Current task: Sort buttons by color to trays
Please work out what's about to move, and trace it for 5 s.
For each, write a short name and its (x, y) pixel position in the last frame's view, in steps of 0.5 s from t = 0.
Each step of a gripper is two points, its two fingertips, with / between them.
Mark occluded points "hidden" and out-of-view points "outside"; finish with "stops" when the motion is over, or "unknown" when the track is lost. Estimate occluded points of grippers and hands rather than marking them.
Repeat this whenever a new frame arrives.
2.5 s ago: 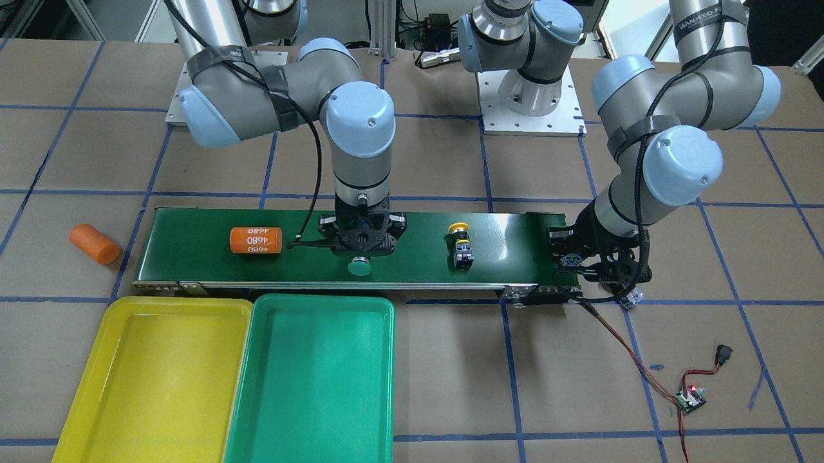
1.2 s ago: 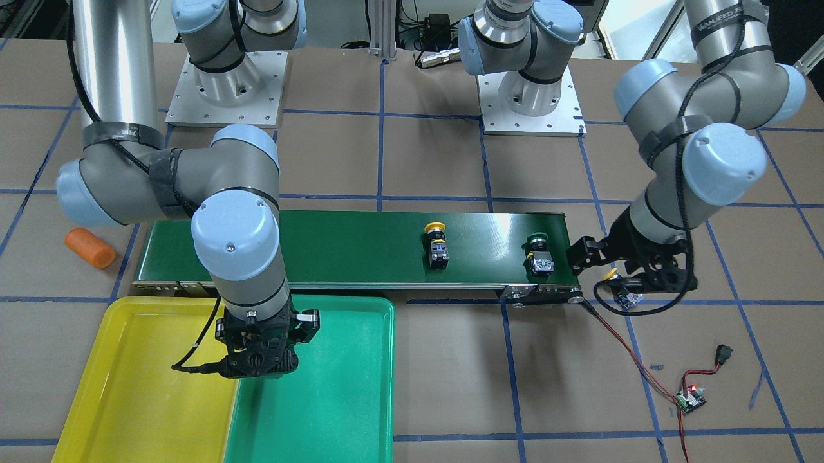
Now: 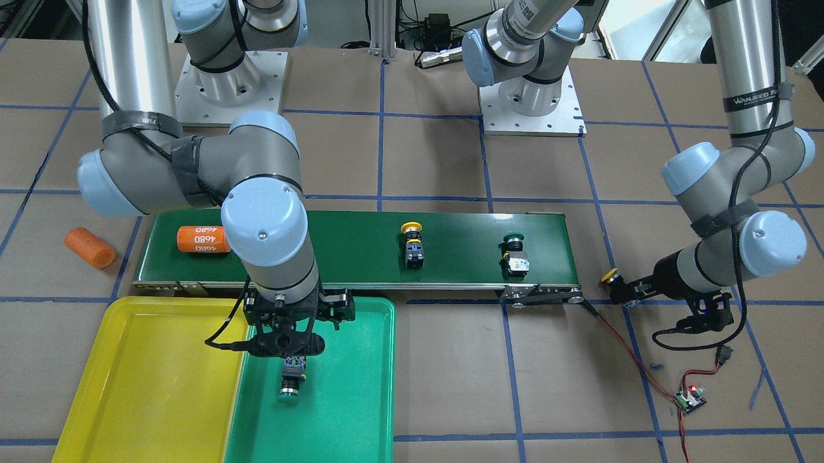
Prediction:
yellow push button: (412, 244) (403, 245) (395, 246) (386, 246) (379, 246) hidden hidden hidden hidden hidden (152, 370)
green push button: (515, 255) (506, 255) (496, 255) (487, 255) (477, 255) (468, 255) (459, 255) (450, 255) (441, 255) (432, 254) (424, 254)
yellow push button: (621, 289) (628, 285) (635, 282) hidden hidden hidden hidden (527, 251) (518, 251) (510, 251) (501, 251)
orange cylinder marked 4680: (203, 239) (194, 239) (185, 239) (175, 239) (164, 238) (154, 238) (142, 238) (135, 238) hidden hidden hidden
plain orange cylinder: (90, 247) (90, 247) (90, 247) (90, 247) (90, 247) (90, 247) (90, 247) (80, 252) (57, 265) stops
robot's left gripper: (650, 288)/(613, 298) (637, 291)/(610, 299) (645, 288)/(627, 293) (592, 268)/(570, 266) (565, 263)/(544, 258) (560, 260)/(539, 254) (592, 261)/(543, 249) (624, 228)/(567, 215) (624, 174)/(565, 168) (620, 160)/(561, 156) (608, 165)/(550, 159)
robot's right gripper: (334, 326)/(279, 328) (376, 280)/(325, 283) (382, 247)/(332, 248) (398, 239)/(352, 240) (394, 243)/(354, 244) (380, 258)/(358, 260) (349, 272)/(331, 273) (260, 304)/(239, 307) (180, 334)/(157, 337) (159, 356)/(135, 361) (179, 346)/(120, 357)

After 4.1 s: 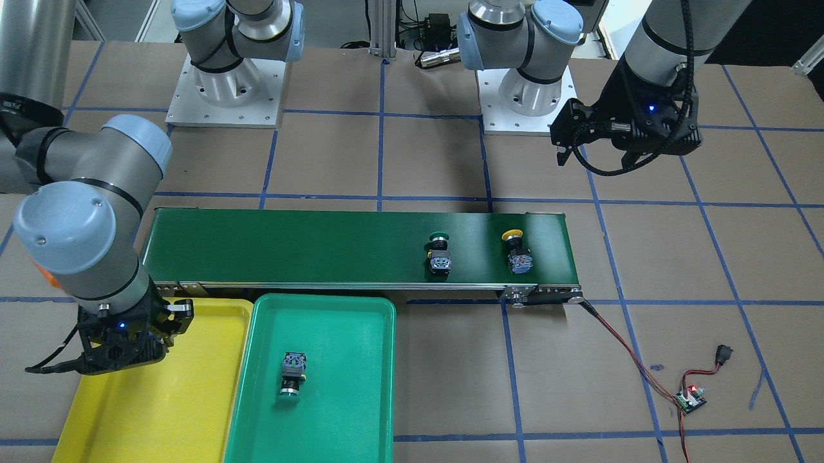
green push button: (439, 255) (430, 254) (421, 253) (413, 253) (404, 253) (395, 253) (385, 253) (376, 253) hidden hidden hidden
yellow push button: (516, 251) (508, 251) (499, 251) (490, 251) (481, 251) (472, 251) (463, 251) (454, 251) (445, 251) (436, 251) (426, 251)
robot's left gripper: (621, 168)/(562, 163) (620, 160)/(561, 156) (603, 165)/(545, 159) (587, 165)/(530, 156) (586, 164)/(528, 155) (589, 158)/(532, 148) (613, 153)/(553, 148) (612, 160)/(553, 154) stops
robot's right gripper: (171, 340)/(148, 344) (160, 356)/(133, 362) (188, 340)/(128, 350) (266, 304)/(209, 305) (339, 279)/(286, 276) (385, 260)/(334, 256) (387, 251)/(340, 250) (390, 251)/(343, 251) (389, 258)/(344, 259) (372, 266)/(351, 267) (355, 277)/(333, 278)

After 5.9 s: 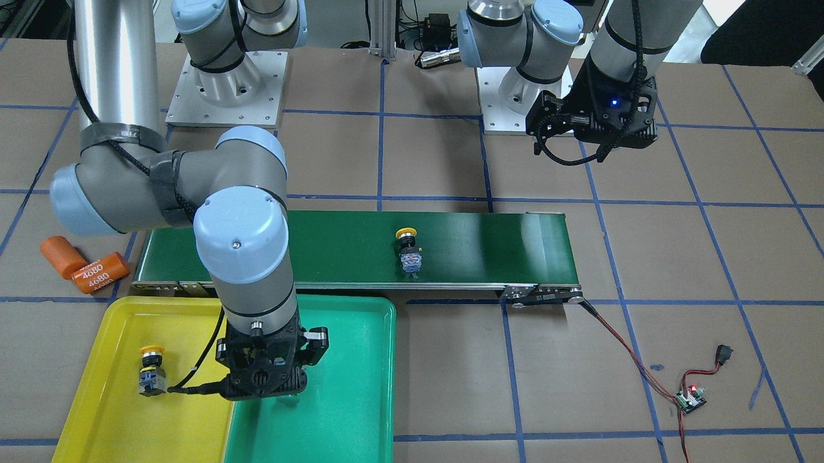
yellow push button: (408, 251) (399, 250) (389, 250) (380, 250) (371, 250) (361, 250) (351, 250) (329, 259) (301, 274) (273, 288) hidden
robot's left gripper: (595, 159)/(538, 152) (593, 164)/(537, 157) (584, 174)/(531, 167) (593, 183)/(539, 178) (591, 188)/(535, 182) (584, 190)/(530, 183) (585, 189)/(530, 183) (583, 192)/(529, 185) (589, 195)/(534, 189) (592, 177)/(535, 171) (582, 146)/(525, 138)
robot's right gripper: (297, 371)/(269, 375) (294, 403)/(266, 407) (320, 390)/(262, 396) (363, 323)/(308, 327) (366, 250)/(317, 251) (362, 226)/(316, 227) (370, 245)/(325, 247) (362, 257)/(329, 259) (342, 263)/(320, 266) (297, 288)/(272, 292) (249, 328)/(221, 334)

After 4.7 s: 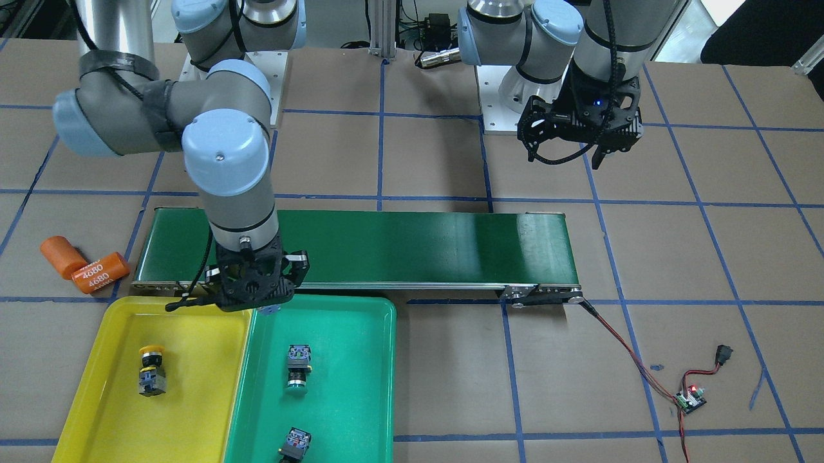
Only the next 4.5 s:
yellow push button: (264, 293) hidden hidden (188, 374) (191, 385) stops
robot's left gripper: (590, 165)/(532, 158) (580, 143)/(524, 135) (573, 141)/(518, 131) (567, 141)/(512, 129) (569, 139)/(514, 128) (569, 140)/(514, 128) (572, 139)/(516, 128) (580, 140)/(524, 130) stops
robot's right gripper: (279, 300)/(253, 304) (238, 340)/(211, 345) (214, 359)/(187, 365) (206, 376)/(180, 382) (205, 384)/(150, 394) (196, 380)/(133, 391) (183, 320)/(114, 329) (195, 200)/(125, 202) (242, 151)/(176, 152) (244, 147)/(178, 147)

